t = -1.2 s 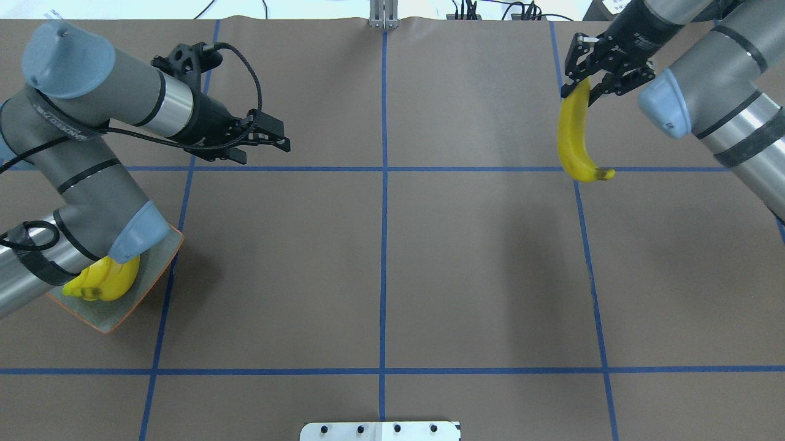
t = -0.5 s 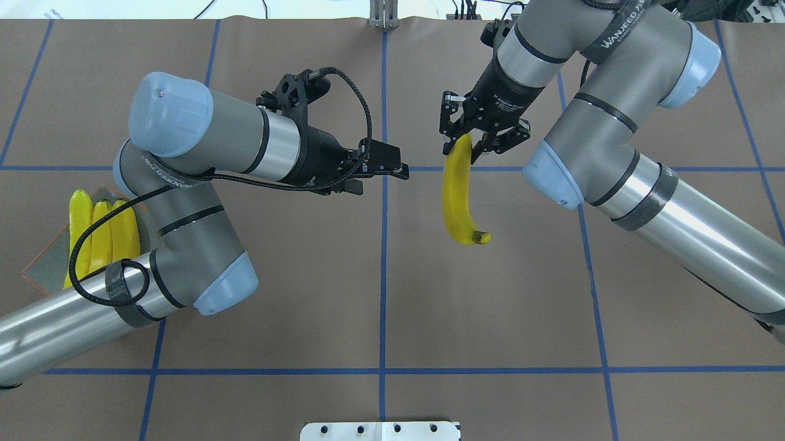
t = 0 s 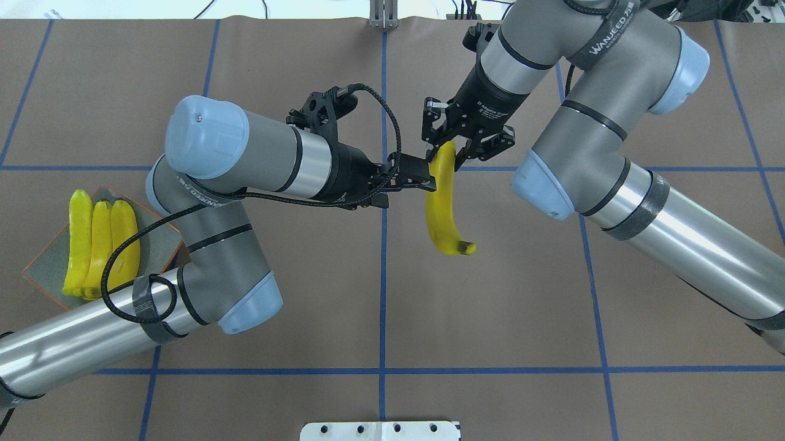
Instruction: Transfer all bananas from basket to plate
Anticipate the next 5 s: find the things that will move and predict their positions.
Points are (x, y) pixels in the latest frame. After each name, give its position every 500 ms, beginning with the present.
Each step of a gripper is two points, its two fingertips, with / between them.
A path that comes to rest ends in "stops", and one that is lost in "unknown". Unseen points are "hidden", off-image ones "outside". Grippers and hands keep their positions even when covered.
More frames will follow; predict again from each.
yellow banana: (443, 203) (436, 203) (434, 203) (434, 203) (433, 203) (432, 202) (407, 196) (360, 187) (313, 177) (257, 184) (191, 207)
robot's left gripper: (390, 200)/(433, 185) (408, 203)/(452, 185) (407, 203)/(451, 186) (415, 214)/(455, 199) (419, 222)/(456, 209) (428, 221)/(449, 213) (426, 222)/(447, 214) (409, 216)/(429, 208) (339, 197)/(357, 187) (236, 208)/(254, 197) (175, 234)/(193, 223)
robot's right gripper: (430, 160)/(453, 167) (424, 159)/(447, 166) (422, 159)/(445, 167) (422, 159)/(445, 166) (421, 158)/(445, 166) (420, 157)/(447, 167) (408, 148)/(459, 166) (423, 133)/(474, 155) (541, 90)/(587, 115) (590, 106)/(635, 121) (607, 114)/(653, 123)

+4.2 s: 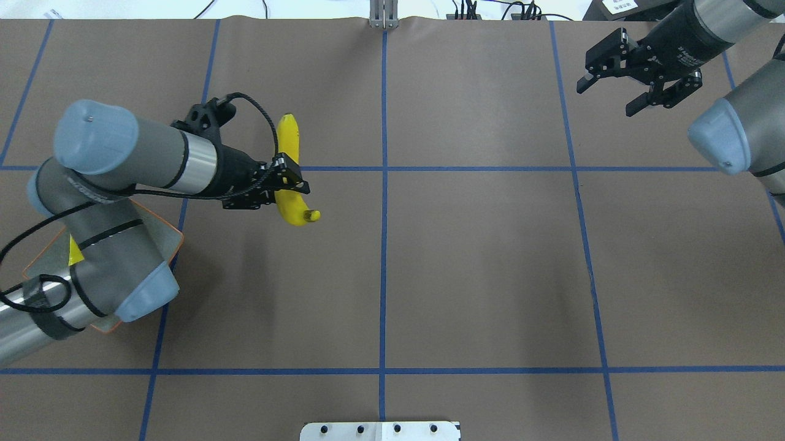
yellow banana: (291, 173) (225, 195) (160, 217) (139, 229) (135, 239) stops
robot's left gripper: (288, 199)/(306, 189) (202, 222)/(219, 210) (156, 242)/(174, 233) (134, 255)/(153, 247) (131, 256)/(152, 248) (116, 256)/(156, 240) (58, 210)/(101, 197) outside outside outside outside
robot's right gripper: (579, 92)/(624, 112) (600, 112)/(646, 123) (608, 115)/(654, 123) (607, 115)/(653, 124) (606, 115)/(652, 123) (605, 113)/(651, 122) (640, 107)/(687, 112) (747, 141)/outside outside outside outside

